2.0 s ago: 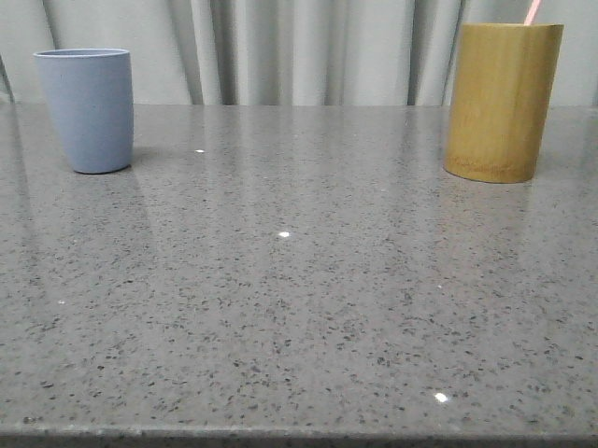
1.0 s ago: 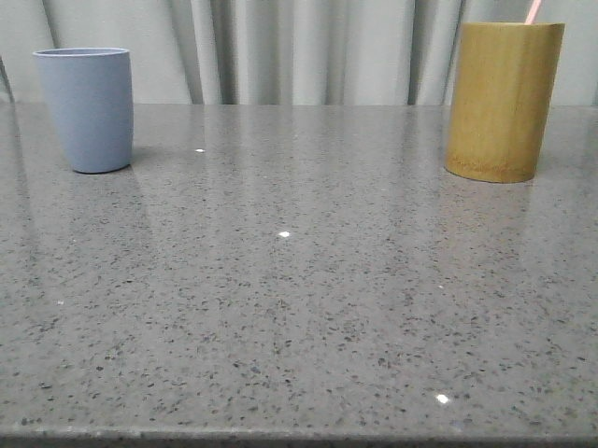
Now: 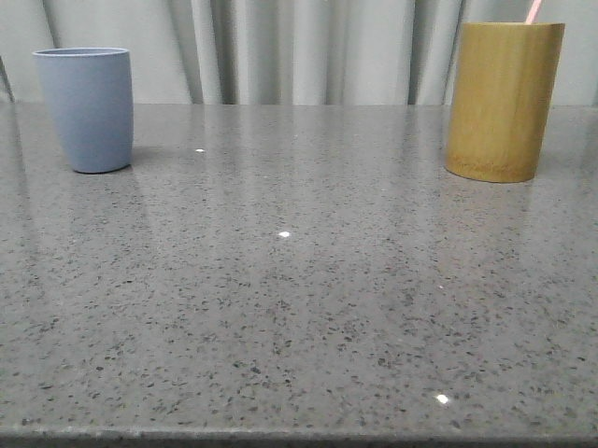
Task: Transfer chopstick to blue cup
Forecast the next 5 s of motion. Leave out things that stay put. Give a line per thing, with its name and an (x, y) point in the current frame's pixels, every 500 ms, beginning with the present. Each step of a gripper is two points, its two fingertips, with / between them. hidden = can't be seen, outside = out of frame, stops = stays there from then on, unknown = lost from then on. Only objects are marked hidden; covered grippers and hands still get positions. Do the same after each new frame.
blue cup: (91, 109) (91, 109) (91, 109) (91, 109) (91, 109) (91, 109) (98, 100) (121, 54) (241, 63) (256, 102) (261, 111)
left gripper: outside outside outside outside outside (23, 77)/(101, 63) (40, 78)/(77, 68) (62, 27)/(78, 20) (184, 35)/(203, 26) (206, 75)/(225, 68) (213, 86)/(233, 79)

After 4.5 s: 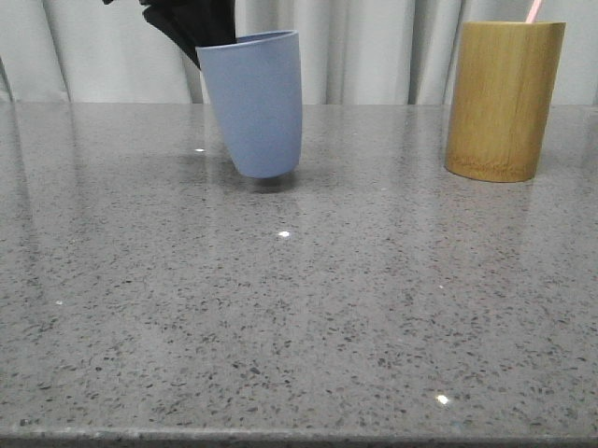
blue cup: (256, 102) (261, 111) (266, 119) stops
left gripper: (206, 75)/(225, 68) (213, 86)/(233, 79) (220, 97)/(240, 91) (211, 49)/(254, 44) (206, 20)/(262, 17) outside outside outside outside outside outside

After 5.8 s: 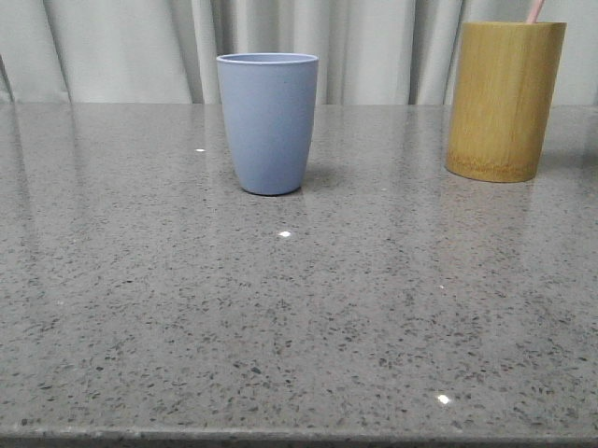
bamboo holder: (503, 102) (503, 102) (507, 102) (522, 102) stops
pink chopstick: (522, 43) (522, 43) (527, 42) (547, 35) (552, 7) hidden hidden (273, 17) (281, 30) (270, 49) (275, 52)

